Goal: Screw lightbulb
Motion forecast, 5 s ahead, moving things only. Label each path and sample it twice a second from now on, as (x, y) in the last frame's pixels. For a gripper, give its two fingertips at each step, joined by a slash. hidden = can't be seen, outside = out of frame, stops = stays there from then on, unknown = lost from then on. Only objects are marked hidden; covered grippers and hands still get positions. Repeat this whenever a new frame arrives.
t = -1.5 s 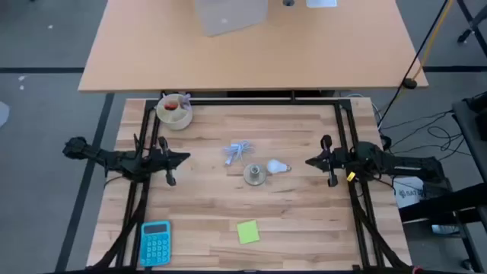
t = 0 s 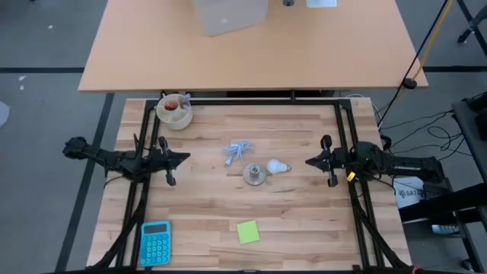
robot's left gripper: (190, 155)/(190, 155) (187, 145)/(187, 145) (170, 135)/(170, 135) (182, 133)/(182, 133) (236, 135)/(238, 141) (268, 139)/(269, 153) (277, 152)/(276, 166) (275, 155)/(276, 169) (277, 157)/(277, 170) (281, 157)/(281, 170) (283, 161)/(284, 174)
robot's right gripper: (305, 162)/(305, 162) (305, 162)/(305, 162) (305, 162)/(305, 162) (305, 162)/(305, 162) (305, 162)/(305, 162) (306, 155)/(306, 155) (309, 152)/(309, 152) stops

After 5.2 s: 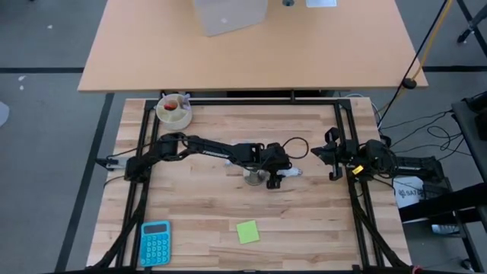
robot's left gripper: (285, 163)/(285, 177) (284, 164)/(285, 176) (281, 158)/(282, 170) (283, 155)/(283, 167) (283, 154)/(284, 167) (283, 154)/(284, 167) (281, 155)/(282, 168) (281, 152)/(283, 166) (278, 128)/(283, 144) (260, 115)/(269, 132) (242, 131)/(252, 148)
robot's right gripper: (311, 150)/(311, 149) (311, 150)/(311, 149) (310, 150)/(310, 150) (308, 152)/(308, 152) (302, 157)/(303, 152) (298, 168)/(300, 153) (296, 167)/(297, 152) (296, 172)/(295, 155) (290, 173)/(289, 156) (286, 176)/(284, 159) (280, 175)/(278, 159)

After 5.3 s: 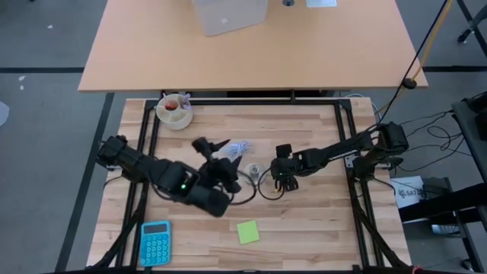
white light bulb: hidden hidden (276, 157) (269, 159) (259, 163) (253, 164) (257, 162) (255, 164) stops
robot's left gripper: (228, 139)/(240, 155) (211, 152)/(225, 167) (209, 160)/(223, 173) (208, 159)/(222, 172) (208, 160)/(222, 173) (207, 161)/(221, 175) (207, 161)/(221, 174) (207, 161)/(221, 174) (208, 158)/(222, 170) (211, 150)/(224, 158) (217, 158)/(217, 158)
robot's right gripper: (280, 176)/(277, 160) (281, 174)/(279, 162) (273, 164)/(273, 151) (261, 166)/(260, 151) (247, 175)/(245, 161) (247, 170)/(246, 157) (252, 168)/(251, 154) (248, 170)/(248, 157) stops

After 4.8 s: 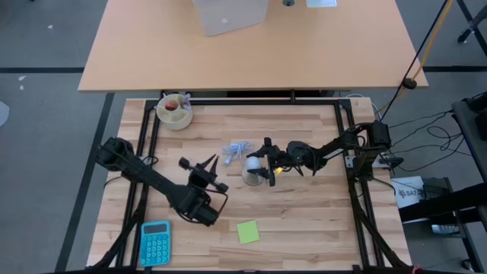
robot's left gripper: (216, 155)/(218, 156) (218, 163)/(218, 163) (228, 167)/(228, 167) (267, 173)/(267, 173) (273, 166)/(273, 166) (251, 162)/(251, 162) (251, 158)/(251, 158) (250, 161)/(250, 161) (250, 161)/(250, 161) (250, 166)/(250, 166) (250, 165)/(250, 165)
robot's right gripper: (247, 169)/(247, 157) (250, 170)/(250, 157) (250, 169)/(250, 156) (251, 170)/(250, 157) (251, 172)/(250, 159) (251, 171)/(250, 158) (252, 171)/(252, 158) (252, 172)/(252, 159) (253, 177)/(252, 163) (260, 178)/(260, 165) (278, 164)/(280, 157)

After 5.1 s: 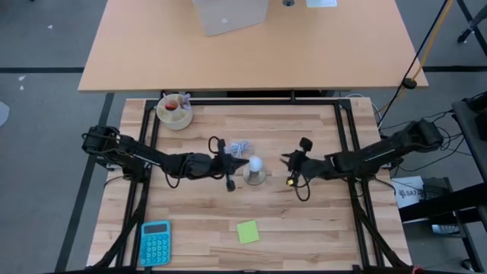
robot's left gripper: (249, 160)/(249, 160) (246, 152)/(246, 152) (244, 157)/(244, 157) (240, 165)/(240, 165) (240, 168)/(240, 168) (244, 171)/(244, 171) (246, 167)/(246, 167) (247, 167)/(247, 167) stops
robot's right gripper: (280, 157)/(281, 154) (287, 133)/(287, 133) (280, 151)/(280, 151) (281, 151)/(281, 151) (284, 156)/(284, 156) (272, 156)/(272, 156) (265, 155)/(265, 155) (261, 153)/(261, 153) stops

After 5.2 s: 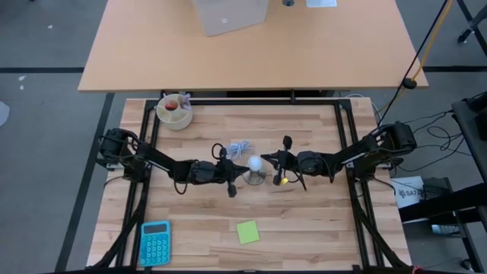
robot's right gripper: (261, 156)/(261, 156) (261, 160)/(261, 160) (262, 165)/(262, 165) (263, 156)/(263, 156) (258, 155)/(258, 155) (258, 156)/(258, 156) (259, 162)/(259, 162) (260, 170)/(260, 170) (261, 172)/(261, 172) (261, 163)/(261, 163) (259, 161)/(259, 161)

